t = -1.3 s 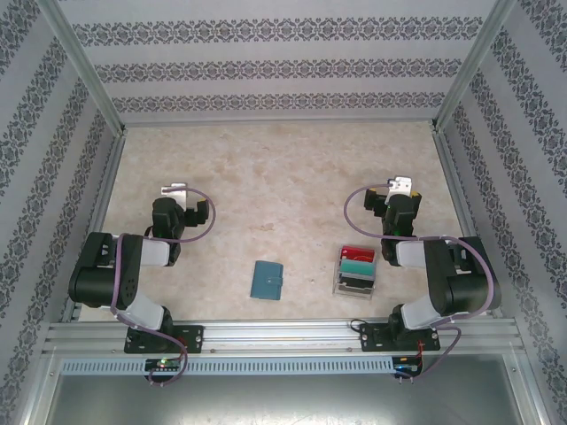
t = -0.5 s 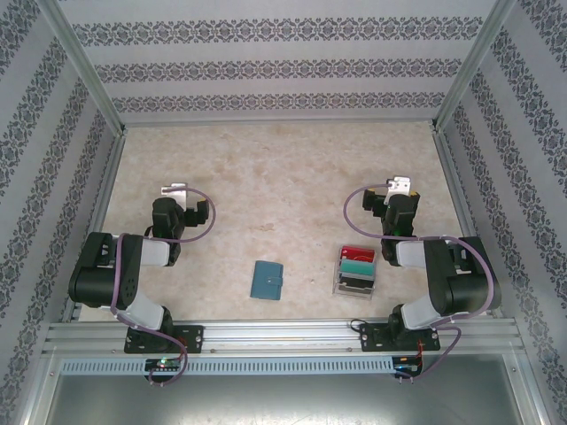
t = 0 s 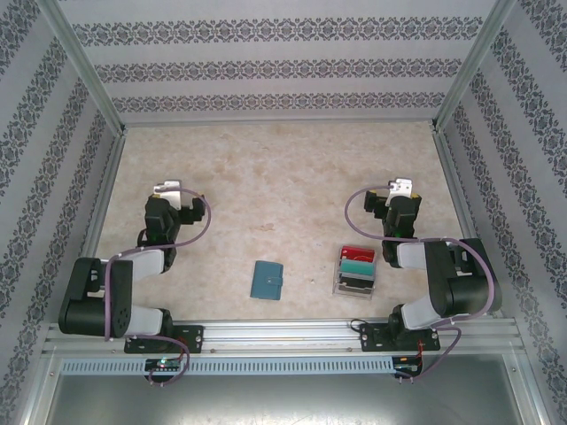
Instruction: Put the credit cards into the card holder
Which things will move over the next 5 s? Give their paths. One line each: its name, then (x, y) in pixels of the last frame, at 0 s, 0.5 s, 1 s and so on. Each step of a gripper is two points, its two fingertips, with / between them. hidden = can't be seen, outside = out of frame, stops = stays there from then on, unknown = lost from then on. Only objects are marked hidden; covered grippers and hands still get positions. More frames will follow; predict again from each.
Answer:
teal card holder wallet: (267, 280) (267, 280) (267, 280) (267, 280) (267, 280) (267, 280) (269, 278) (270, 274) (272, 270) stops
robot's left gripper: (166, 194)/(197, 195) (159, 184)/(188, 174) (241, 234)/(265, 230) (239, 263)/(259, 259) (243, 276)/(259, 271) (251, 279)/(262, 276) (259, 275)/(266, 273) (262, 271)/(263, 271) (263, 266)/(263, 266) stops
robot's right gripper: (375, 190)/(407, 194) (389, 172)/(418, 185) (371, 237)/(395, 257) (301, 256)/(312, 256) (282, 275)/(287, 276) (278, 280)/(279, 280) (279, 279)/(280, 280) (279, 278)/(281, 278) (270, 265)/(281, 266) (269, 269)/(280, 268) (284, 269)/(288, 269)

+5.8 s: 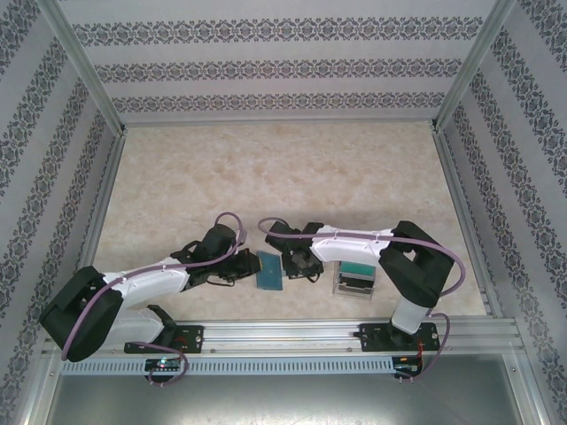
clear plastic tray of cards: (355, 271) (355, 271) (355, 271) (351, 268) (332, 254) (302, 228) (287, 218) stops
black credit card: (356, 283) (356, 283) (356, 283) (350, 280) (328, 264) (296, 236) hidden (275, 222) stops
robot's left gripper: (259, 268)/(261, 268) (242, 265)/(260, 260) (265, 252)/(286, 249) (283, 246)/(304, 245) (273, 239)/(295, 237) (244, 232)/(262, 225) (231, 231)/(246, 221) (229, 232)/(245, 219) (227, 232)/(242, 218) (223, 230)/(238, 216) (215, 236)/(230, 220)
robot's right gripper: (297, 273)/(304, 272) (294, 256)/(311, 255) (369, 248)/(396, 267) (349, 271)/(373, 291) (324, 255)/(346, 273) (288, 229)/(311, 243) (264, 225)/(286, 233) (275, 211)/(290, 211) (270, 216)/(282, 213) (271, 217)/(283, 212) (274, 218)/(285, 213)

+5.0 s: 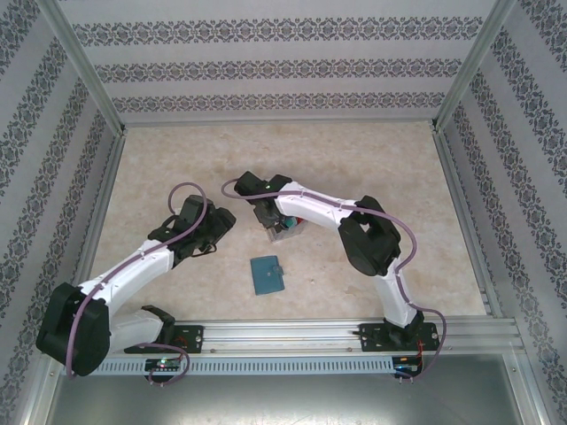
clear plastic tray of cards: (286, 218) (289, 217) (290, 216) (291, 215) (293, 215) stops
black credit card: (277, 222) (280, 221) (281, 220) (282, 220) (284, 219) (285, 217) (288, 208) (290, 193) (289, 185) (287, 176) (285, 178)
robot's left gripper: (215, 236)/(230, 220) (215, 236)/(230, 221) (215, 237)/(230, 222) (215, 240)/(231, 224) (216, 241)/(232, 225) (217, 241)/(232, 226) (231, 228)/(245, 214) (270, 192)/(279, 181) (278, 183)/(278, 183) (279, 175)/(279, 175) (277, 182)/(278, 176)
robot's right gripper: (274, 218)/(285, 212) (279, 215)/(288, 210) (281, 214)/(287, 210) (282, 212)/(287, 210) (284, 212)/(285, 211) (283, 208)/(283, 208) (287, 203)/(287, 203) (291, 187)/(291, 187) (294, 181)/(295, 182) (291, 174)/(293, 179) (292, 176)/(292, 176)

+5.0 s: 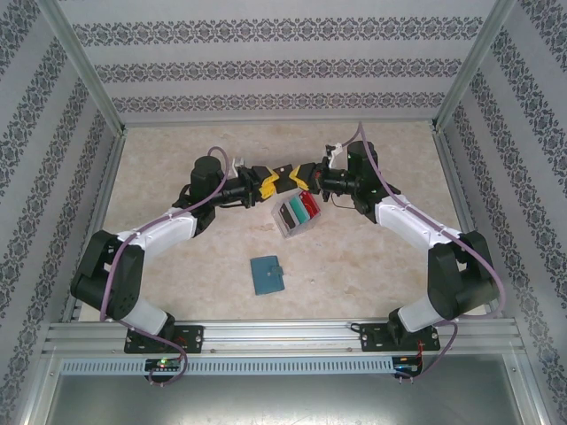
black credit card: (285, 178) (275, 226) (276, 247) (274, 208) (270, 196) (271, 191) (275, 193) (273, 235) (276, 265) (296, 265) (301, 268)
robot's left gripper: (277, 183)/(278, 176) (232, 235)/(249, 215) (231, 258)/(245, 241) (257, 203)/(264, 191) (263, 196)/(266, 189) (266, 188)/(266, 187) (270, 190)/(270, 189) (235, 232)/(252, 217) (224, 262)/(247, 249) (235, 260)/(266, 255) (250, 265)/(282, 267)
robot's right gripper: (292, 176)/(292, 176) (278, 223)/(278, 223) (280, 243)/(280, 243) (281, 200)/(281, 200) (278, 194)/(278, 194) (280, 191)/(281, 194) (280, 192)/(280, 192) (277, 232)/(277, 232) (280, 261)/(280, 261) (300, 261)/(300, 261) (305, 266)/(305, 266)

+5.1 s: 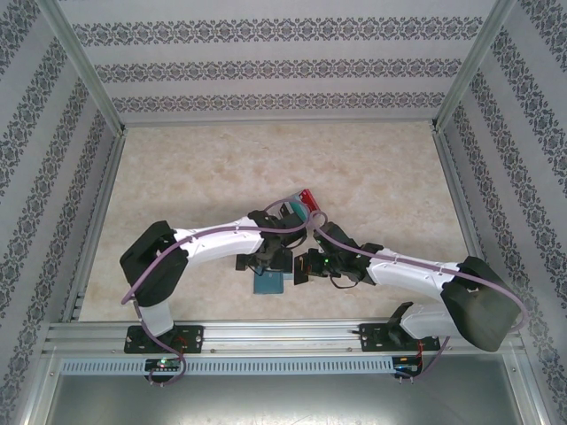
teal card holder wallet: (268, 275) (268, 275) (269, 275) (270, 274) (270, 273) (269, 273) (268, 274) (275, 272) (293, 268) (303, 267) (304, 267)
black credit card: (301, 268) (302, 268) (302, 268) (303, 268) (304, 267) (304, 267) (304, 267) (310, 262) (327, 256) (328, 257) (323, 259)
robot's left gripper: (248, 266)/(280, 269) (248, 271)/(279, 274) (244, 261)/(267, 263) (248, 262)/(280, 266) (251, 266)/(281, 270) (253, 263)/(275, 266) (253, 263)/(259, 263) (249, 267)/(249, 267) (278, 259)/(278, 259) (284, 256)/(284, 256) (284, 256)/(284, 256)
robot's right gripper: (305, 266)/(305, 266) (306, 266)/(306, 266) (309, 266)/(309, 266) (311, 265)/(311, 265) (311, 265)/(311, 265) (311, 264)/(311, 264) (311, 264)/(311, 264) (313, 260)/(313, 260) (337, 254)/(337, 254) (332, 250)/(332, 250) (324, 255)/(324, 255)

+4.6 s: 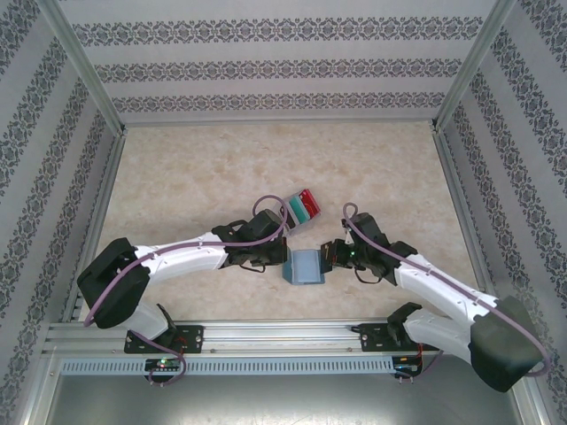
black credit card: (326, 258) (323, 259) (322, 260) (320, 259) (318, 257) (321, 255) (326, 256) (326, 258) (324, 256) (318, 257) (303, 259)
robot's right gripper: (330, 254)/(330, 254) (324, 255)/(324, 255) (326, 256)/(326, 256) (323, 256)/(323, 256) (317, 254)/(317, 254) (319, 254)/(319, 254) (330, 251)/(330, 251) (329, 256)/(329, 256) (327, 255)/(327, 255) (322, 255)/(322, 255) (304, 255)/(304, 255)

